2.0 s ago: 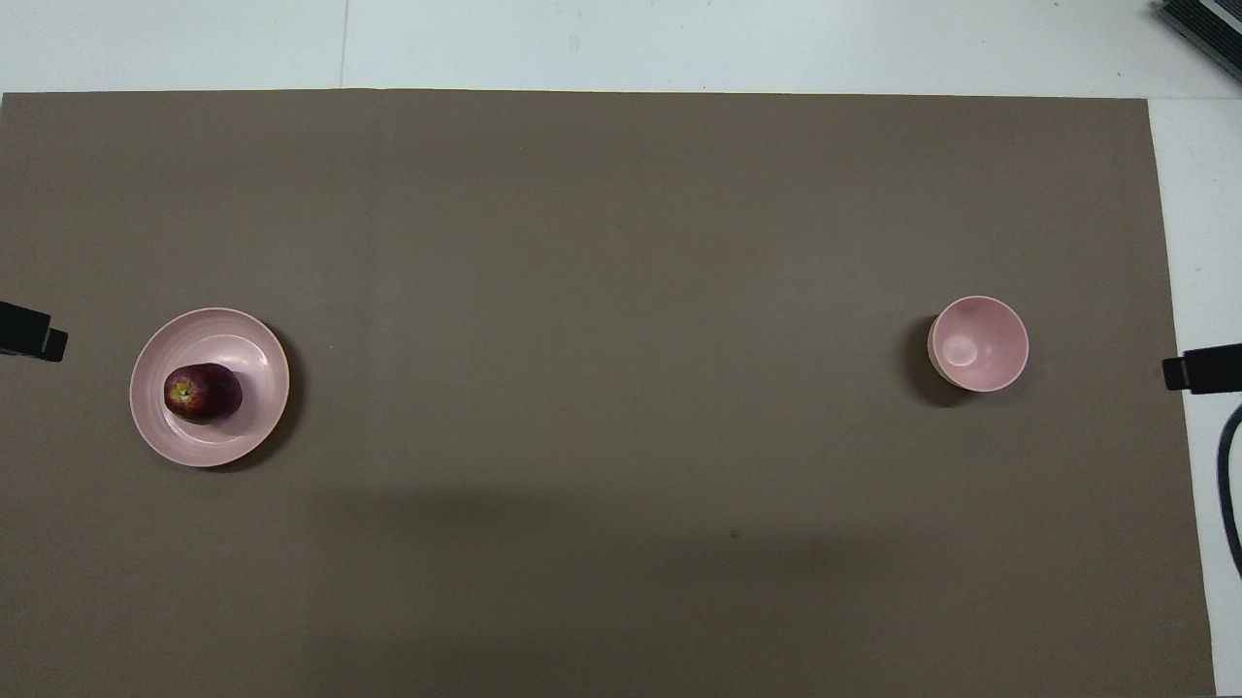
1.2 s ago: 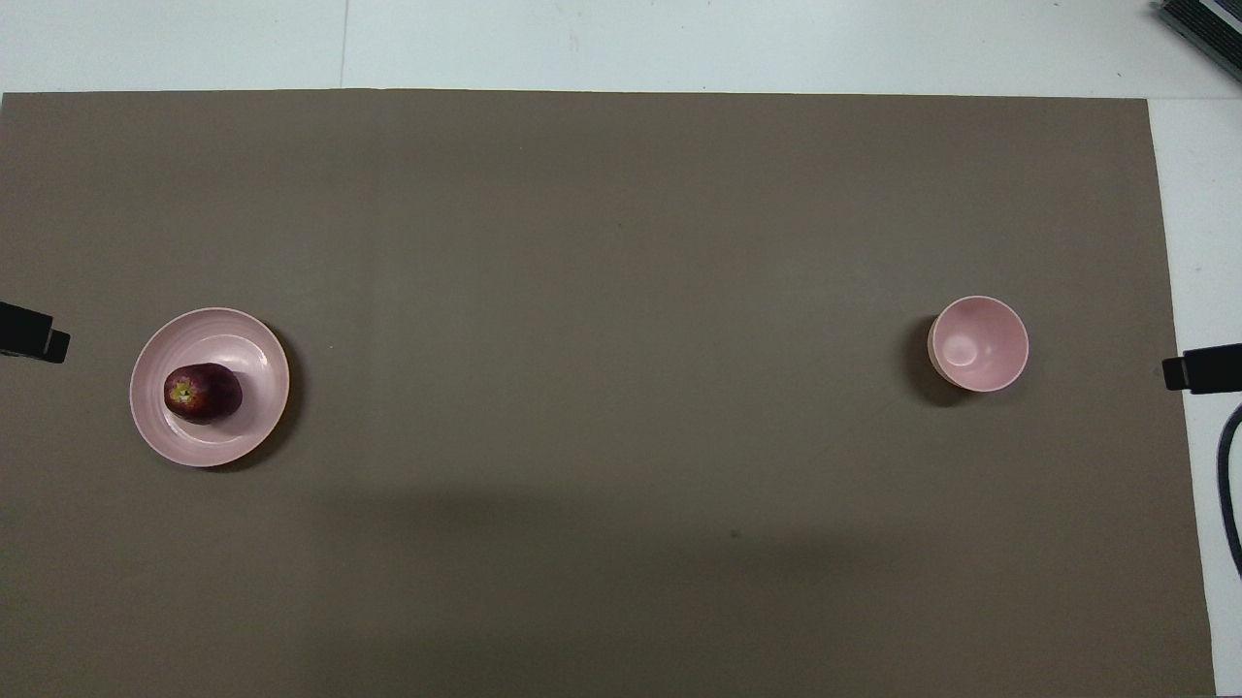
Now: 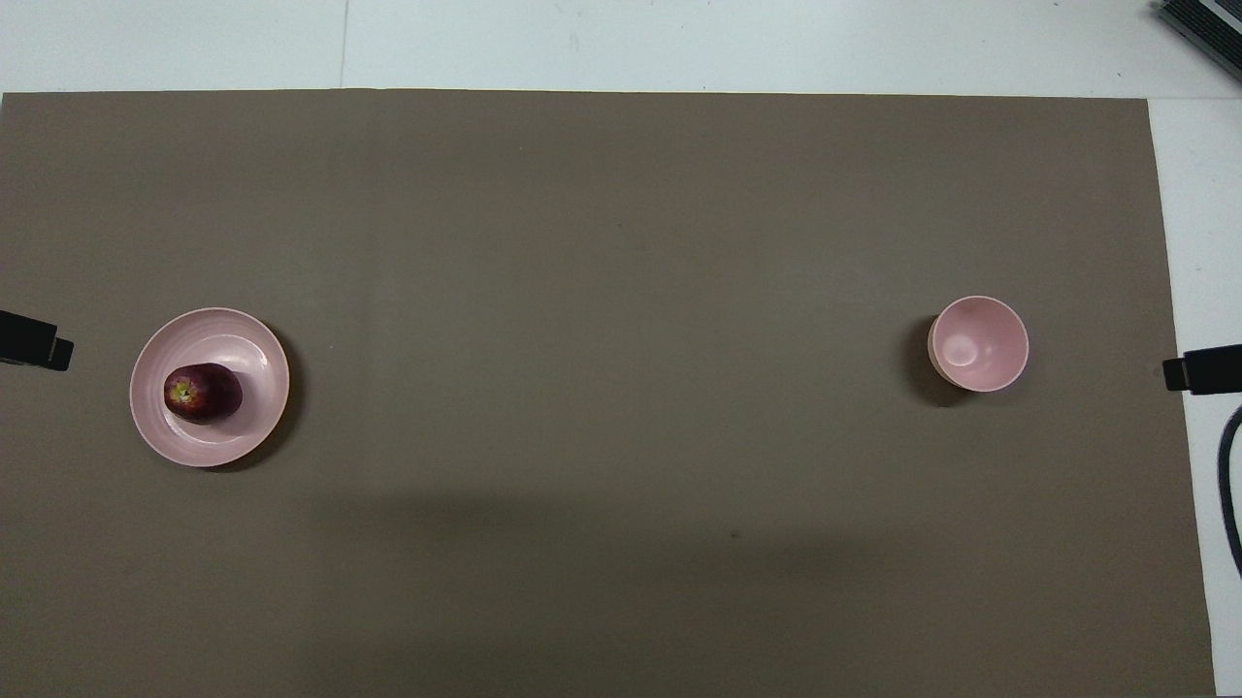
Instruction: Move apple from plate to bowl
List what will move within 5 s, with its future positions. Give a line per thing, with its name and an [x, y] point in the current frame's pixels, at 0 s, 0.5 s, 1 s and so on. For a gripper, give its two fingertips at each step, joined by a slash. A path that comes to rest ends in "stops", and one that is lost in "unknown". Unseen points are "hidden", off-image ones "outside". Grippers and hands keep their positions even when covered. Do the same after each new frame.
dark red apple: [202, 392] [202, 392] [202, 392] [202, 392] [202, 392] [200, 392] [196, 399] [245, 403] [357, 404] [499, 397] [609, 371]
robot's left gripper: [66, 358]/outside [79, 359]/outside [128, 364]/[33, 356] [175, 377]/[92, 370] [219, 389]/[144, 382] [225, 388]/[154, 383] [219, 396]/[168, 392] [228, 399]/[175, 395] [380, 393]/[331, 398] [507, 386]/[465, 401] [614, 346]/[582, 373]
robot's right gripper: outside/[1178, 375] outside/[1176, 376] outside/[1174, 377] outside/[1168, 380] outside/[1165, 382] outside/[1164, 382] outside/[1165, 383] outside/[1161, 385] [1222, 393]/[1117, 400] [1077, 436]/[995, 401] [968, 422]/[911, 348]

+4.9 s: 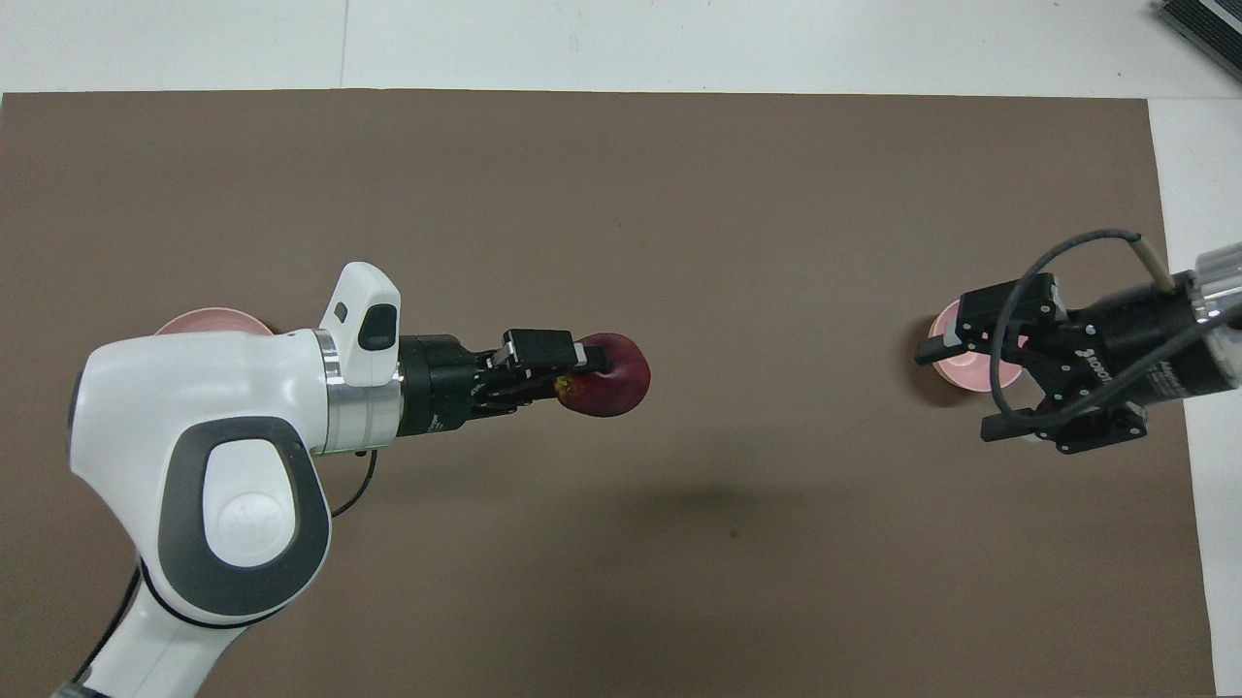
dark red apple: [602, 374] [675, 342] [707, 332] [719, 338] [720, 339] [720, 339] [720, 341] [720, 341] [753, 343] [836, 352] [955, 360]
robot's left gripper: [604, 355]/[571, 380] [681, 323]/[651, 356] [703, 312]/[672, 346] [718, 322]/[685, 354] [717, 321]/[684, 353] [717, 321]/[684, 353] [717, 323]/[685, 355] [715, 319]/[681, 353] [684, 294]/[644, 343] [660, 303]/[618, 348] [582, 339]/[525, 365]
robot's right gripper: [980, 426]/[920, 356] [891, 390]/[852, 297] [819, 375]/[786, 278] [772, 378]/[737, 281] [746, 390]/[707, 294] [736, 392]/[696, 297] [728, 382]/[696, 303] [729, 381]/[696, 302] [737, 379]/[705, 301] [848, 380]/[805, 316] [980, 371]/[924, 337]

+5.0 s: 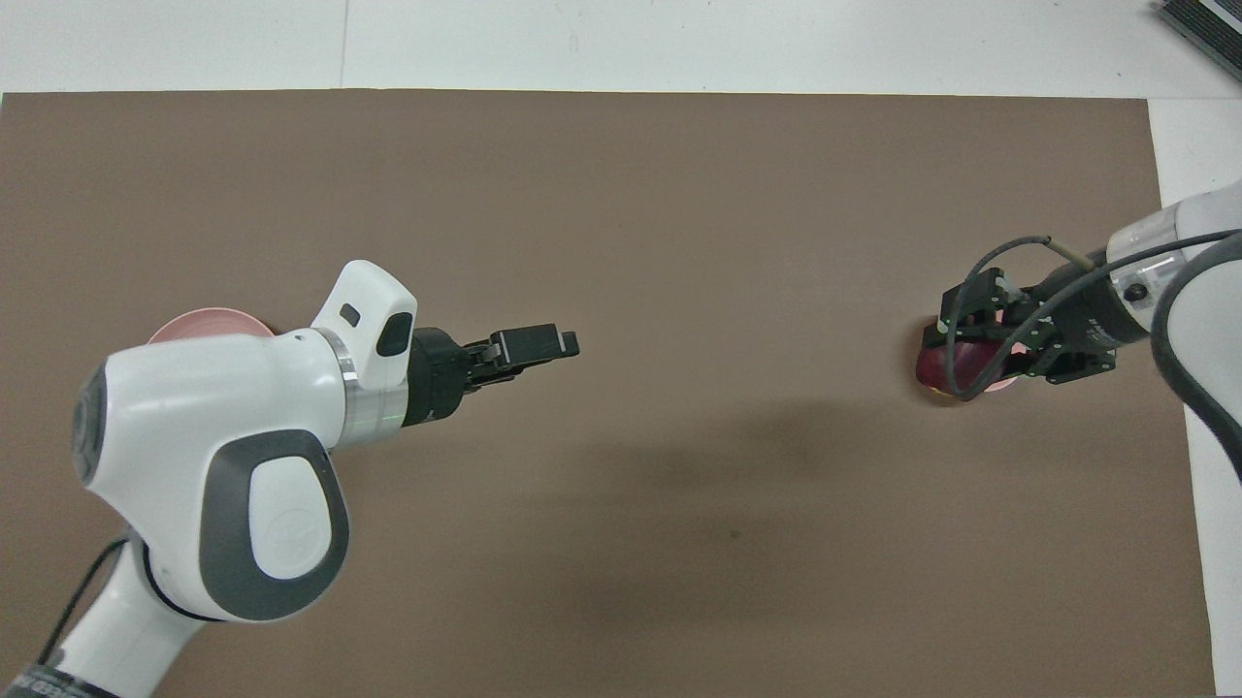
dark red apple: [959, 361] [992, 337] [1000, 327] [991, 316] [980, 319] [981, 329] [984, 339] [978, 341] stops
robot's left gripper: [576, 341]/[518, 366] [393, 374]/[316, 377] [247, 345]/[149, 347] [122, 361]/outside [102, 350]/outside [89, 356]/outside stops
robot's right gripper: [984, 371]/[928, 339] [1019, 335]/[962, 326] [1027, 326]/[969, 323] [1013, 310]/[957, 308] [1004, 313]/[949, 311] [1005, 328]/[950, 326] [1008, 336]/[953, 333] [1004, 339]/[950, 336] stops

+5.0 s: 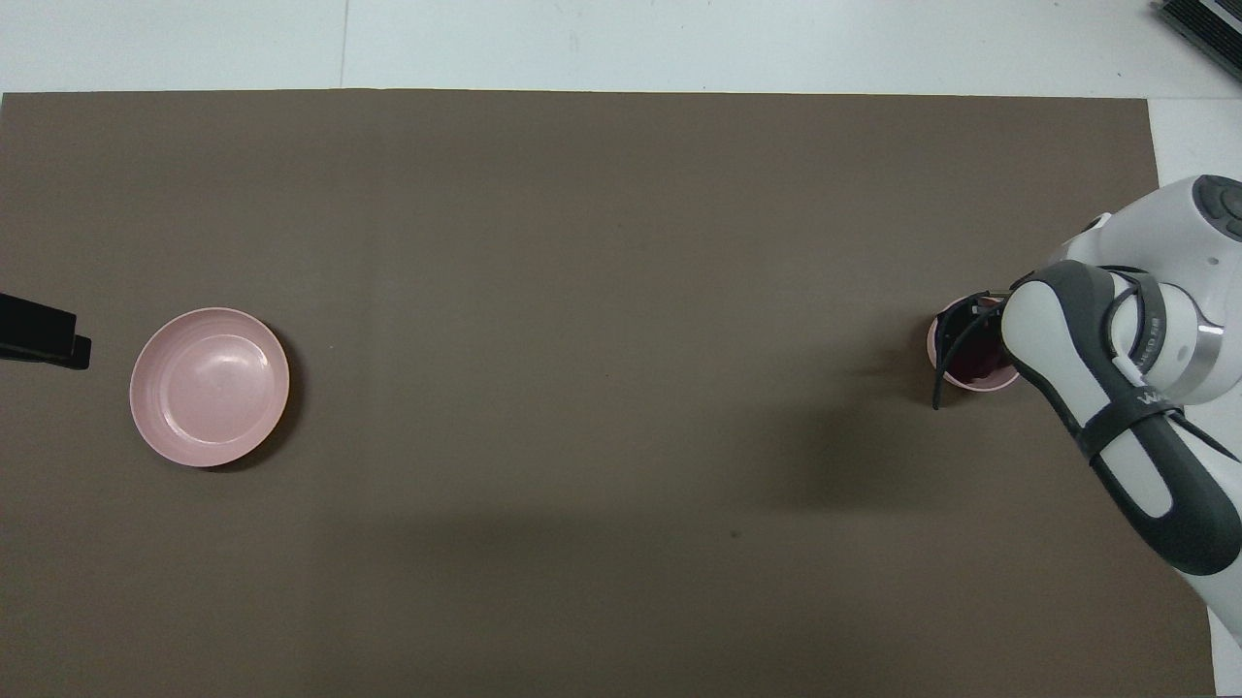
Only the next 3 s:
robot's right gripper: [1006, 341]/[942, 337] [1015, 331]/[949, 328] [1070, 331]/[991, 325] [1134, 351]/[1036, 340] outside/[1154, 395] outside/[1165, 412] outside/[1182, 404]

